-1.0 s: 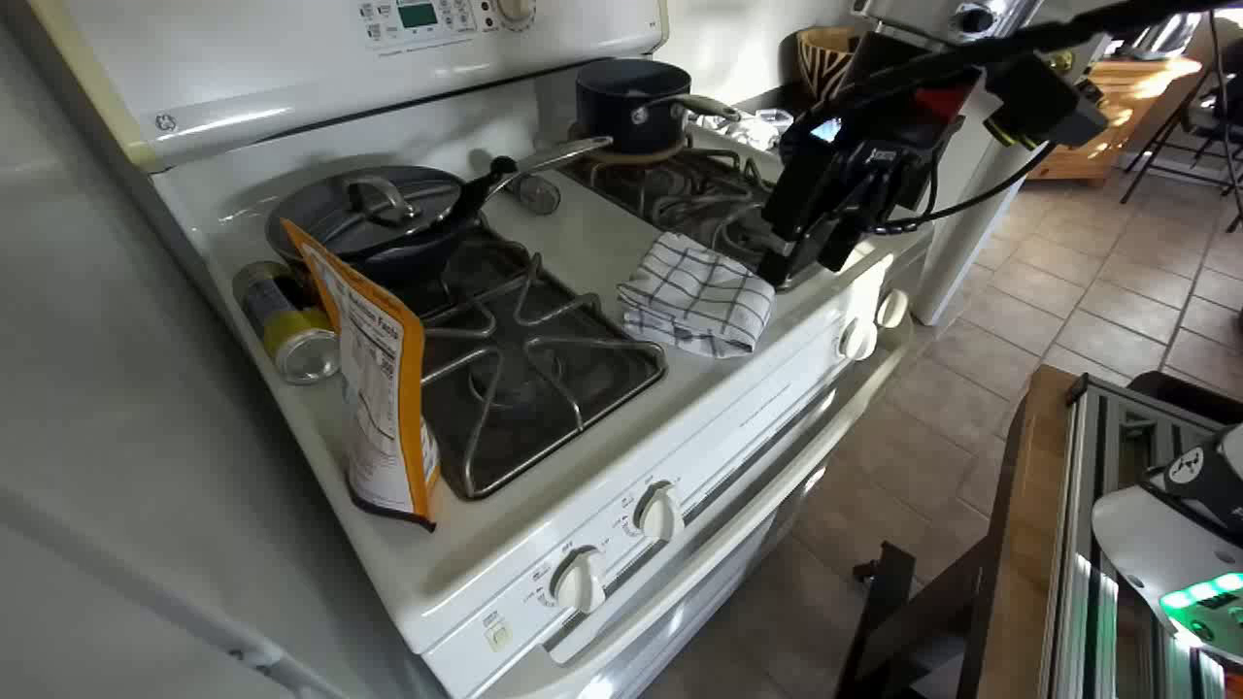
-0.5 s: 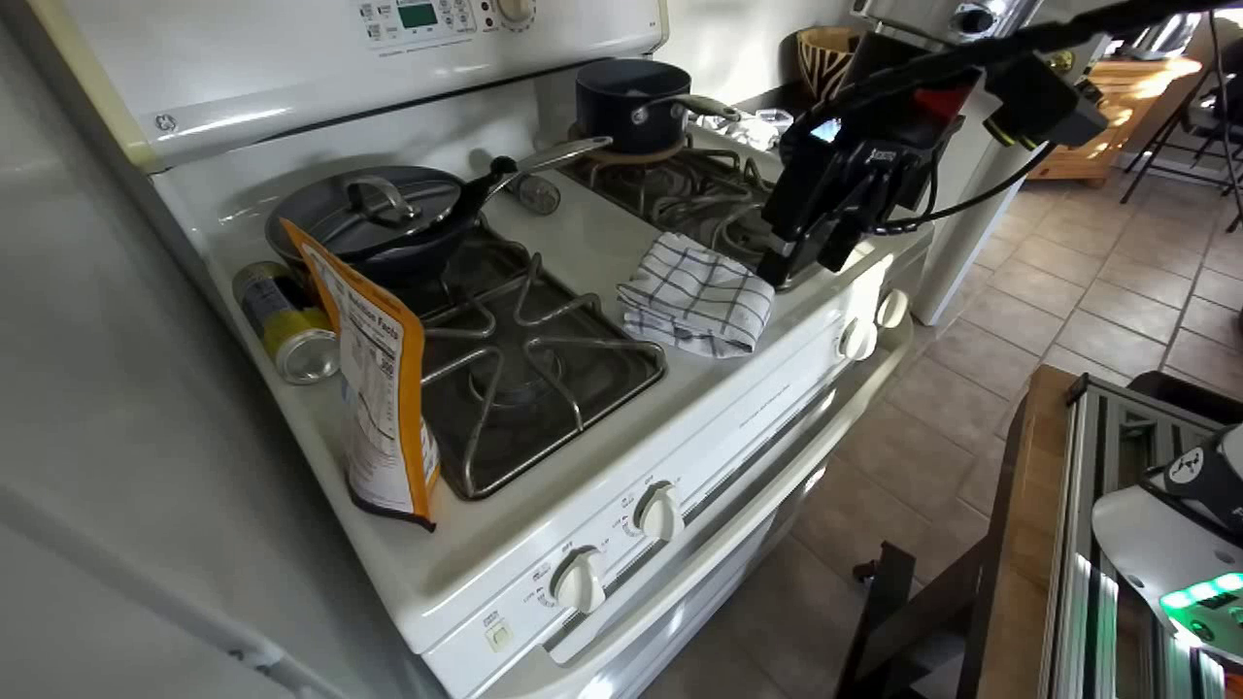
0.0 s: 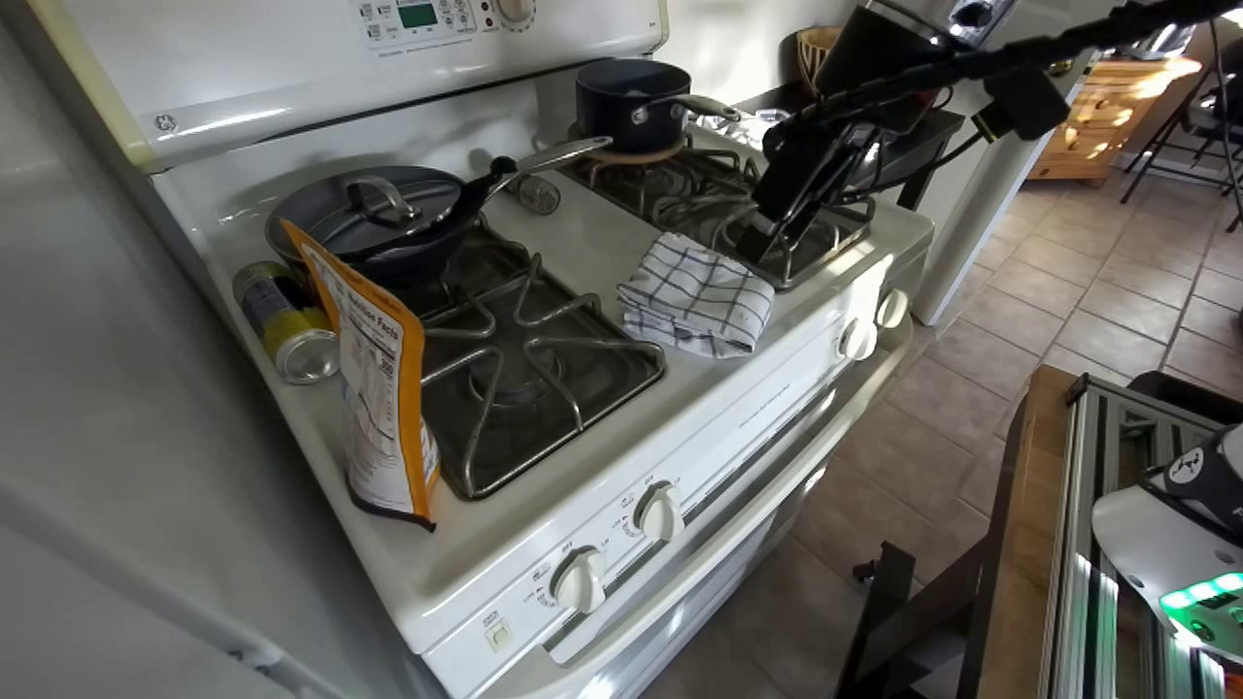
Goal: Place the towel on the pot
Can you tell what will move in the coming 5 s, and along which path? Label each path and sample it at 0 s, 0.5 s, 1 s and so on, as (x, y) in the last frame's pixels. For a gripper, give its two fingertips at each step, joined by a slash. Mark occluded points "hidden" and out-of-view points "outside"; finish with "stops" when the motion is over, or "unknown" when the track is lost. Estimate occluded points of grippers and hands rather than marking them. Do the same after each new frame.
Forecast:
white checked towel: (695, 295) (695, 295) (695, 295) (695, 295) (695, 295) (695, 295) (683, 308) (659, 331) (638, 340) (632, 251) (618, 158)
black robot gripper: (748, 256)/(785, 245) (736, 284)/(773, 253) (733, 311)/(760, 267) (734, 339)/(746, 282) (728, 354)/(730, 287) (720, 353)/(720, 304) (704, 358)/(704, 327) (679, 369)/(681, 346) (660, 360)/(661, 345) (673, 222)/(670, 207) (682, 120)/(676, 107)

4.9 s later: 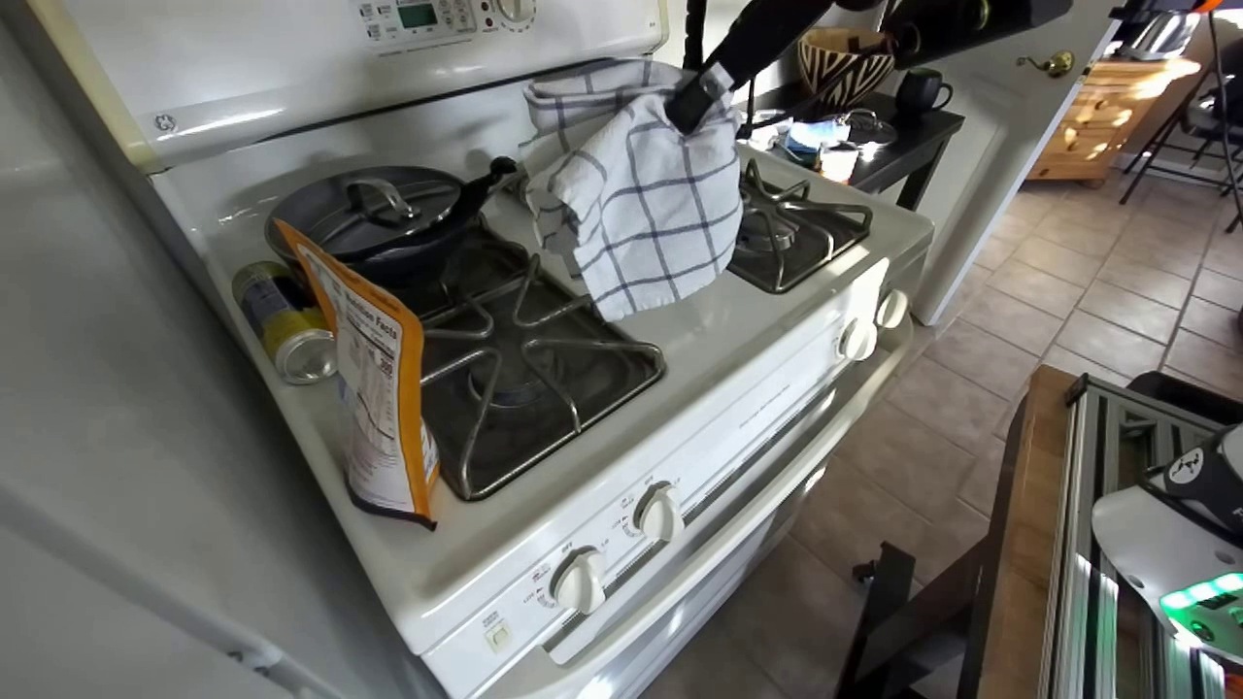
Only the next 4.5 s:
white checked towel: (627, 186) (593, 82) (579, 34) (597, 26) (634, 26) (679, 7) (662, 31) (645, 55) (633, 72) (629, 76)
black robot gripper: (682, 120)/(676, 107) outside outside outside outside outside outside outside (609, 74)/(602, 53) (612, 62)/(606, 29)

